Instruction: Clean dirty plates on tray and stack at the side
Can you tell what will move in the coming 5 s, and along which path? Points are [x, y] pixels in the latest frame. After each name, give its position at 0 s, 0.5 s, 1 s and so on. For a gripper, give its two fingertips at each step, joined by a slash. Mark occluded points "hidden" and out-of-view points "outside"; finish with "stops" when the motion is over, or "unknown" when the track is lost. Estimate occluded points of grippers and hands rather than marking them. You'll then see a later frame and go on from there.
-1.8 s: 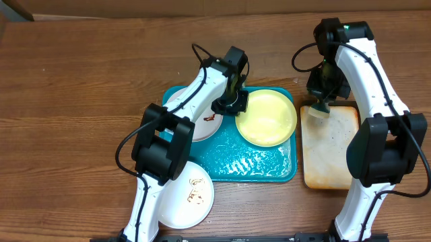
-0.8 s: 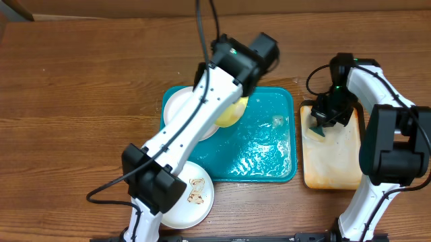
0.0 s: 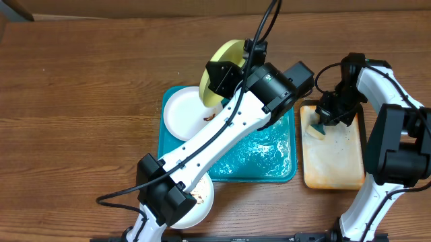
yellow plate: [224, 73] [233, 66] [240, 60] [232, 71] [220, 81] [261, 105] [217, 82] [126, 63] [102, 103] [87, 127] [85, 128]
robot's left gripper: [208, 66]/[208, 66] [213, 53]/[213, 53] [231, 52]/[231, 52] [224, 61]/[224, 61] [209, 71]/[209, 71] [233, 85]/[233, 85] [185, 76]/[186, 76] [96, 77]/[96, 77] [73, 131]/[73, 131] [71, 160]/[75, 148] [65, 143]/[74, 125]

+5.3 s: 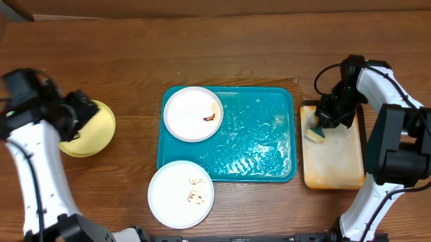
pale pink plate: [193, 114] [193, 114] [193, 114] [199, 115] [204, 114] [206, 114] [206, 114] [206, 114] [216, 118] [229, 122] [238, 124]
yellow-green sponge: [315, 134] [315, 134] [315, 134] [315, 134] [322, 126] [335, 141] [330, 151] [329, 153] [321, 138] [295, 131] [260, 125]
robot's left gripper: [85, 123]/[102, 106] [162, 125]/[181, 119] [167, 132]/[179, 127] [174, 127]/[174, 127] [178, 124]/[178, 124] [179, 122]/[179, 122] [179, 121]/[179, 121] [179, 118]/[179, 118] [183, 120]/[183, 120] [207, 126]/[207, 126] [212, 124]/[212, 124]
robot's right gripper: [321, 128]/[321, 128] [321, 128]/[321, 128] [321, 128]/[321, 128] [321, 128]/[321, 128] [327, 117]/[327, 117] [340, 132]/[340, 132] [333, 146]/[333, 146] [332, 146]/[333, 146] [323, 129]/[323, 129] [303, 127]/[303, 127] [254, 121]/[254, 121]

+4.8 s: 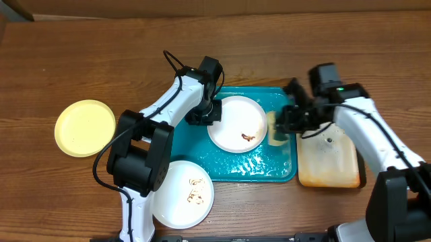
yellow-green sponge: [277, 128] [235, 121] [234, 118] [235, 115] [237, 113] [234, 111] [219, 115] [222, 114] [231, 119] [245, 128] [263, 120]
robot's right gripper: [274, 127]/[274, 127] [237, 121]/[238, 121] [237, 118]/[237, 118] [244, 137]/[244, 137] [273, 128]/[273, 128] [235, 108]/[235, 108] [221, 115]/[221, 115] [221, 111]/[221, 111] [238, 114]/[238, 114] [253, 129]/[253, 129] [272, 123]/[272, 123]

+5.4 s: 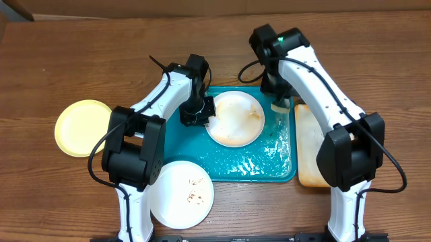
pale pink plate: [235, 119] [235, 119] [235, 119] [235, 119] [235, 119] [242, 121] [237, 118] [220, 109] [207, 111] [192, 107] [175, 71]
yellow-green sponge: [280, 106] [260, 113] [240, 120] [236, 123] [249, 119] [267, 125] [293, 99] [309, 98] [317, 110] [311, 129] [308, 132]
robot's left gripper: [206, 125]/[206, 125] [207, 124]/[207, 124] [207, 124]/[207, 124] [207, 124]/[207, 124] [207, 124]/[207, 124] [213, 124]/[213, 124] [209, 124]/[209, 124] [196, 122]/[196, 122] [181, 104]/[181, 104] [164, 106]/[164, 106] [146, 78]/[146, 78]
robot's right gripper: [287, 98]/[287, 98] [259, 91]/[259, 91] [240, 121]/[240, 121] [237, 120]/[237, 120] [256, 114]/[257, 114] [274, 119]/[274, 119] [298, 91]/[298, 91] [314, 92]/[314, 92] [328, 99]/[328, 99] [316, 127]/[317, 127] [315, 127]/[315, 127]

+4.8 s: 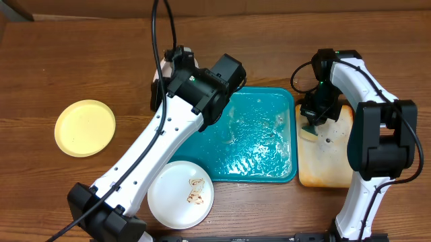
pale pink plate: [176, 84] [172, 51] [182, 48] [187, 51] [194, 57] [185, 69] [177, 82] [125, 105] [87, 127] stops
robot's left gripper: [152, 87]/[152, 87] [151, 53]/[151, 53] [173, 40]/[173, 40] [175, 41]/[175, 41] [192, 44]/[192, 44] [203, 58]/[203, 58] [143, 85]/[143, 85] [78, 137]/[78, 137] [71, 153]/[71, 153] [73, 156]/[75, 151] [73, 144]/[82, 128]

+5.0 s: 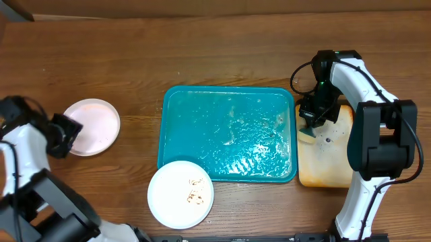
white plate: [181, 194] [181, 194] [183, 191] [195, 177] [196, 159] [207, 138] [222, 140] stops
yellow-green sponge: [307, 135] [307, 134] [307, 134] [306, 133] [306, 133] [311, 122] [319, 116] [323, 134] [327, 153] [328, 147] [323, 128]
black tray of soapy water: [329, 144] [329, 144] [329, 144] [329, 144] [329, 144] [330, 144] [330, 143] [330, 143] [330, 142] [329, 132] [329, 132]
robot's left gripper: [73, 144]/[82, 128] [147, 141]/[163, 136] [153, 180]/[172, 174] [164, 183]/[164, 183] [168, 172]/[168, 172] [177, 138]/[177, 138] [193, 143]/[193, 143] [193, 144]/[193, 144] [193, 145]/[193, 145] [193, 145]/[193, 145] [193, 140]/[193, 140]
robot's right gripper: [312, 129]/[312, 129] [311, 127]/[311, 127] [311, 127]/[311, 127] [310, 127]/[310, 127] [309, 127]/[309, 127] [310, 123]/[310, 123] [322, 115]/[322, 115] [316, 137]/[317, 137] [340, 160]/[340, 160] [336, 149]/[336, 149] [321, 118]/[321, 118]

